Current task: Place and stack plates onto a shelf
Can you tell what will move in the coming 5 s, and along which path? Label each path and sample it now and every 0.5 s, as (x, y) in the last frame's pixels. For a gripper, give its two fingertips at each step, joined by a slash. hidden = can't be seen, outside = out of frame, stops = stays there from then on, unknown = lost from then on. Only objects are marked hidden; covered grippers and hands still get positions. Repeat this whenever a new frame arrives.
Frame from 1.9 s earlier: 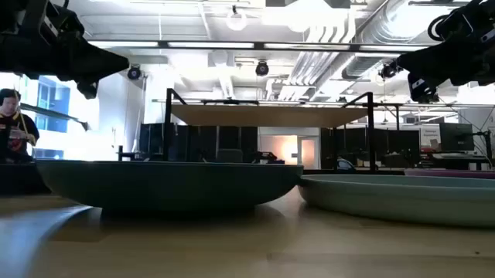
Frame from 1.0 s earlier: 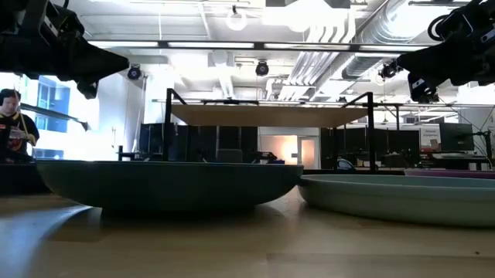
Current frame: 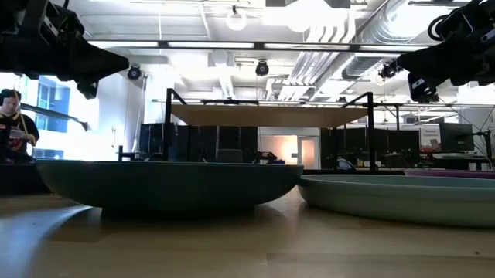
purple plate: (473, 179) (473, 179) (473, 179) (473, 179) (473, 179) (473, 179) (473, 179) (473, 179) (471, 175) (468, 171) (451, 141)
robot's right gripper: (400, 62)/(400, 62) (400, 62)/(400, 62) (400, 62)/(400, 62) (393, 16)/(393, 16) outside (372, 15)/(372, 15) outside outside outside outside outside

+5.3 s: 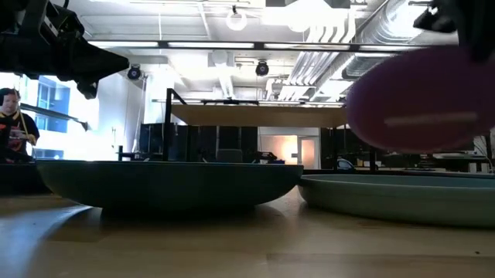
purple plate: (428, 99) (322, 46) (303, 54) (309, 76) (316, 97) (314, 99) stops
robot's left gripper: (128, 65)/(128, 63) (128, 65)/(128, 63) (128, 65)/(128, 63) (128, 65)/(128, 63) (128, 65)/(128, 63) (128, 65)/(128, 63) (128, 65)/(128, 63) (128, 65)/(128, 63) (128, 65)/(128, 63) (128, 45)/(128, 43) (127, 29)/(127, 26)
robot's right gripper: (475, 61)/(475, 61) (347, 22)/(347, 22) (313, 77)/(313, 77) (321, 94)/(321, 94) (321, 94)/(321, 94) (320, 94)/(320, 94) (321, 95)/(320, 94) (321, 58)/(320, 63) outside/(320, 11) outside/(315, 3) outside

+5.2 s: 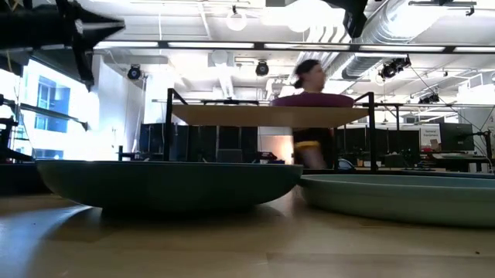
black plate: (15, 178) (15, 178) (15, 178) (15, 178) (15, 178) (20, 170) (27, 156) (101, 20) (197, 57) (228, 88) (229, 99)
robot's left gripper: (125, 20)/(125, 17) outside outside outside outside outside outside outside (196, 44)/(196, 44) (211, 90)/(211, 90) (214, 91)/(213, 91)
robot's right gripper: outside outside outside/(319, 16) (323, 10)/(321, 26) (322, 13)/(321, 30) (322, 13)/(321, 30) (322, 13)/(321, 30) (322, 13)/(321, 29) (322, 13)/(321, 29) (321, 17)/(320, 32) (320, 17)/(320, 32)

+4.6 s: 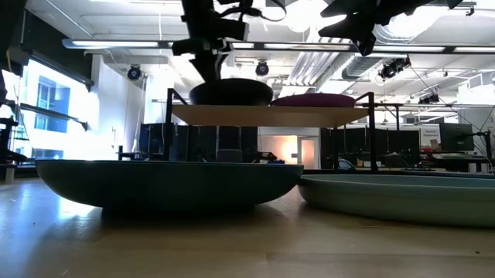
black plate: (231, 93) (229, 100) (229, 100) (229, 100) (229, 100) (229, 100) (228, 100) (227, 100) (226, 100) stops
robot's left gripper: (214, 90)/(214, 90) (214, 90)/(213, 91) (219, 54)/(218, 52) outside outside outside outside outside stops
robot's right gripper: (320, 17)/(320, 32) (321, 17)/(320, 32) outside outside (315, 11)/(320, 21) (375, 90)/(375, 90) (356, 111)/(356, 111) (350, 108)/(350, 108) (350, 109)/(350, 109) (357, 109)/(357, 109) (350, 107)/(350, 107)

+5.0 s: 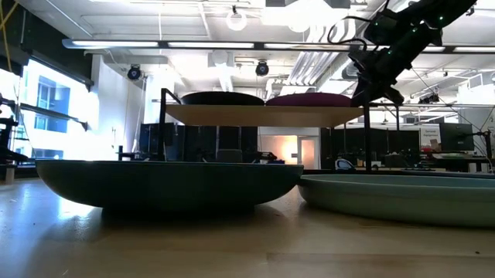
beige plate: hidden hidden hidden hidden hidden hidden hidden (107, 2) (202, 15) (230, 67) (226, 91)
robot's left gripper: outside outside outside outside outside outside outside (49, 34)/(49, 34) (190, 21)/(190, 21) (208, 83)/(208, 83) (199, 93)/(200, 92)
robot's right gripper: (350, 107)/(350, 107) (372, 95)/(372, 95) (349, 0)/(349, 0) outside (345, 9)/(345, 9) (344, 23)/(344, 23) (343, 26)/(343, 26) (343, 27)/(343, 27) (343, 30)/(343, 30) (350, 42)/(350, 42) (350, 45)/(350, 45)

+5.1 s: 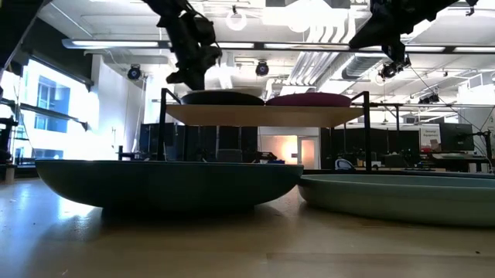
robot's left gripper: (200, 96)/(201, 95) (201, 98)/(202, 97) (202, 68)/(209, 62) outside outside stops
robot's right gripper: (350, 45)/(350, 45) (352, 49)/(352, 49) (353, 49)/(353, 49) (338, 20)/(338, 20) (336, 14)/(336, 14) outside outside outside outside outside outside

